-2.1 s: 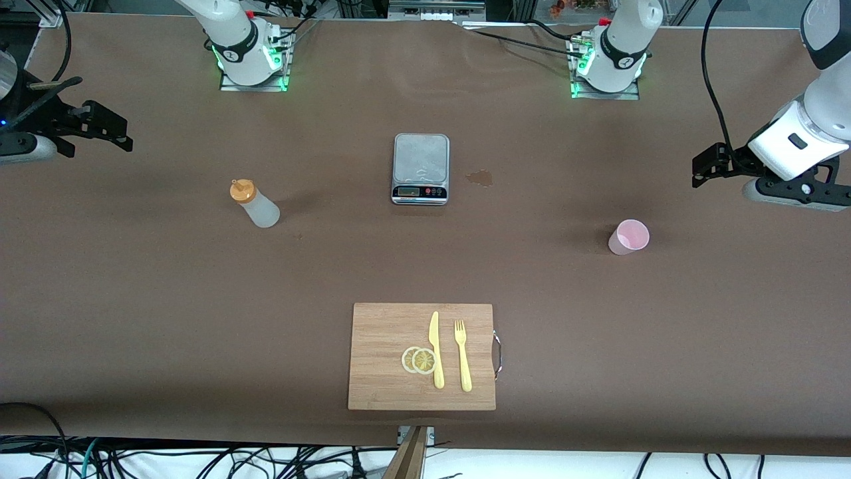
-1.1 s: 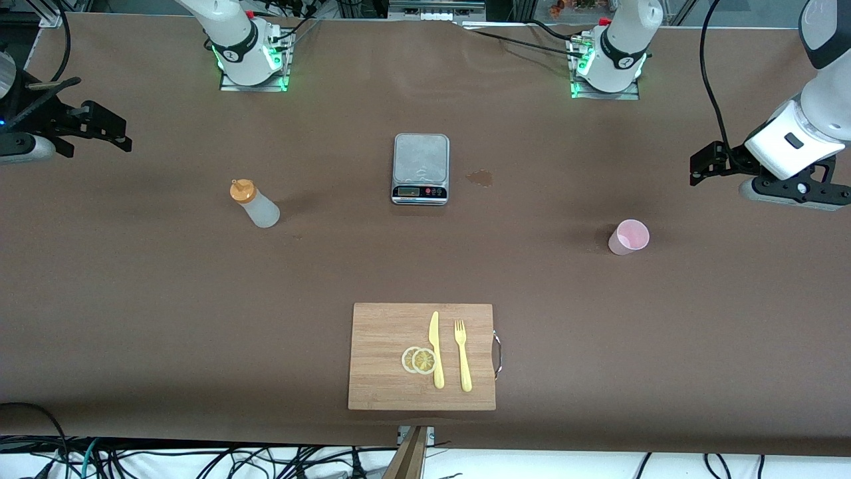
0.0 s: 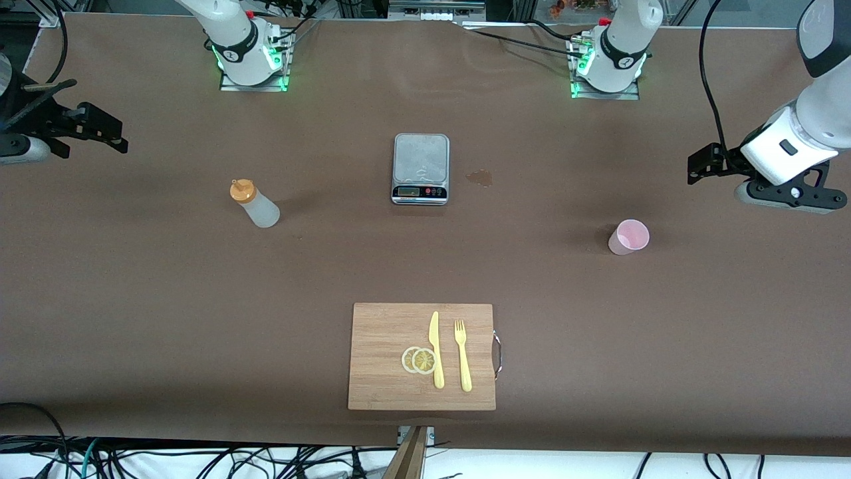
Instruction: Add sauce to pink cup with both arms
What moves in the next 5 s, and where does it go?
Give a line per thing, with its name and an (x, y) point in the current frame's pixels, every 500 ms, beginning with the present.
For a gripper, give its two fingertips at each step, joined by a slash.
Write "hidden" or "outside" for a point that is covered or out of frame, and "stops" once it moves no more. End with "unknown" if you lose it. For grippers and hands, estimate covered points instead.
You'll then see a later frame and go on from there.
pink cup: (629, 237) (629, 237) (629, 237) (628, 237) (627, 237) (608, 231) (531, 198) (443, 155) (428, 154) (420, 153) (420, 153)
robot's left gripper: (691, 179)/(742, 186) (688, 188)/(736, 194) (666, 234)/(707, 242) (640, 238)/(674, 246) (639, 235)/(652, 238) (636, 235)/(638, 235) (548, 202)/(550, 202) (448, 143)/(449, 143) (436, 150)/(437, 150) (425, 149)/(442, 149) (453, 137)/(494, 139)

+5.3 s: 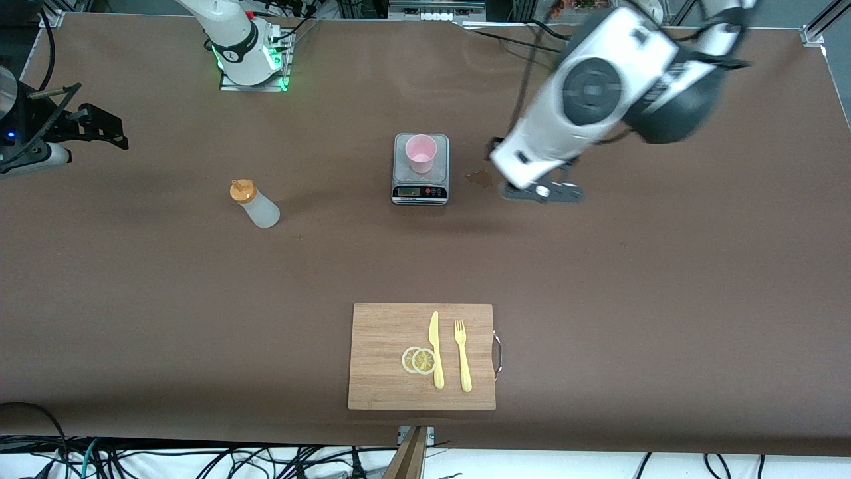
robot's left gripper: (500, 158)/(546, 161) (630, 192)/(679, 194) (668, 180)/(719, 183) (663, 176)/(712, 179) (675, 179)/(724, 181) stops
robot's right gripper: (72, 157)/(124, 145) (98, 168)/(138, 136) (128, 194)/(146, 154) (161, 194)/(164, 153) (199, 205)/(196, 169) (224, 212)/(222, 178) (255, 222)/(253, 188) (264, 226)/(261, 193) (271, 224)/(268, 194) (276, 221)/(272, 191) (282, 211)/(280, 196)

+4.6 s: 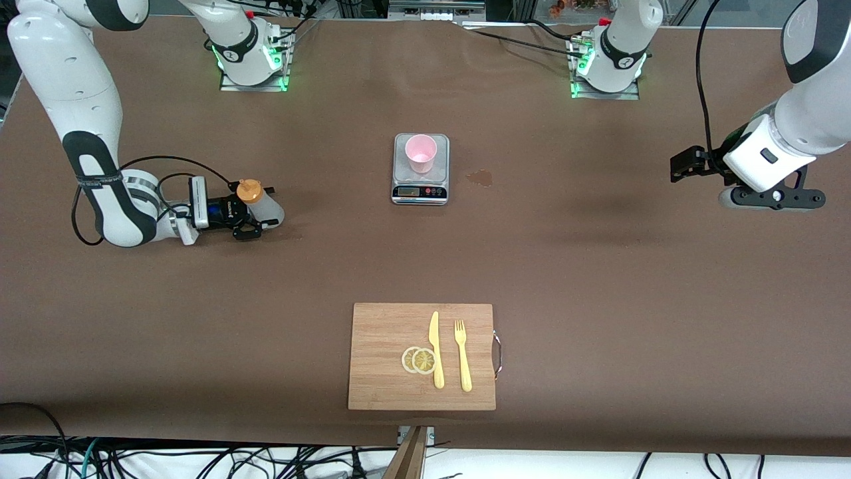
sauce bottle with orange cap: (262, 205) (263, 206) (269, 203) (274, 200) (290, 191) (315, 176) (338, 163) (355, 154) (364, 148) stops
robot's right gripper: (278, 220)/(274, 191) (282, 211)/(280, 197) (284, 211)/(282, 199) (287, 212)/(285, 201) (303, 202)/(301, 189) (319, 186)/(317, 173) (334, 171)/(334, 159) (350, 160)/(349, 148) stops

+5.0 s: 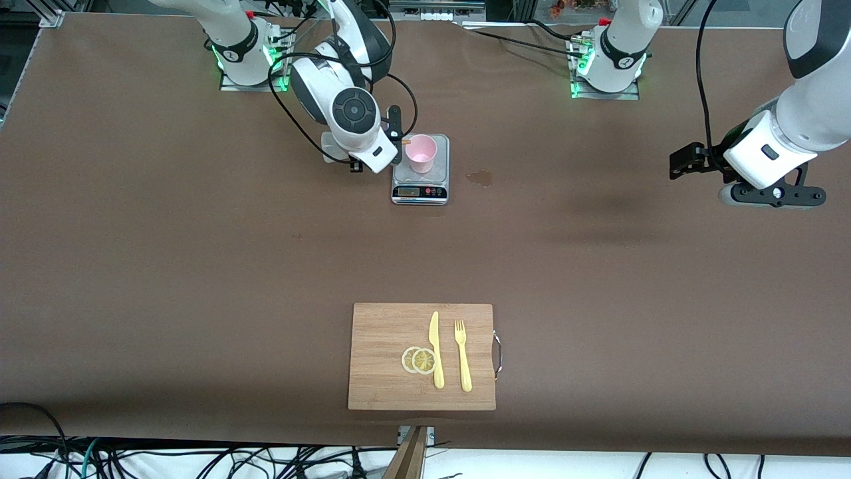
sauce bottle with orange cap: (362, 146) (363, 148) (365, 149) (366, 150) (368, 150) (371, 147) (370, 142) (361, 140) (337, 145) (296, 153) (247, 153)
robot's right gripper: (355, 156)/(355, 144) (354, 160)/(354, 148) (357, 159)/(357, 147) (358, 161)/(358, 149) (356, 163)/(355, 151) (363, 156)/(363, 145) (366, 148)/(367, 137) (352, 148)/(353, 137) (334, 151)/(334, 139) (306, 157)/(306, 145) (269, 157)/(267, 144)

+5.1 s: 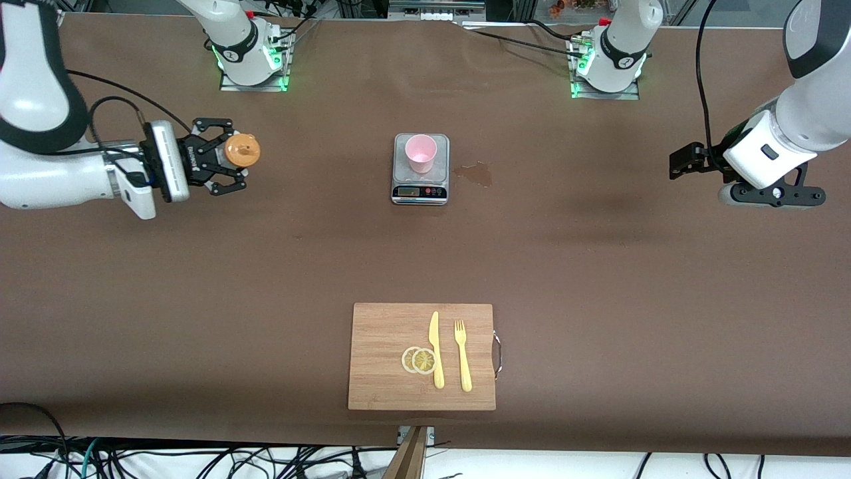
sauce bottle with orange cap: (237, 153) (214, 177) (221, 192) (228, 206) stops
robot's right gripper: (261, 158)/(258, 145) (240, 180)/(236, 169) (246, 198)/(243, 188) (250, 206)/(247, 198) (248, 221)/(239, 193) (221, 227)/(212, 196) (169, 227)/(159, 194) (121, 215)/(117, 172) (108, 194)/(127, 150) (102, 176)/(143, 149) (93, 165)/(141, 148)

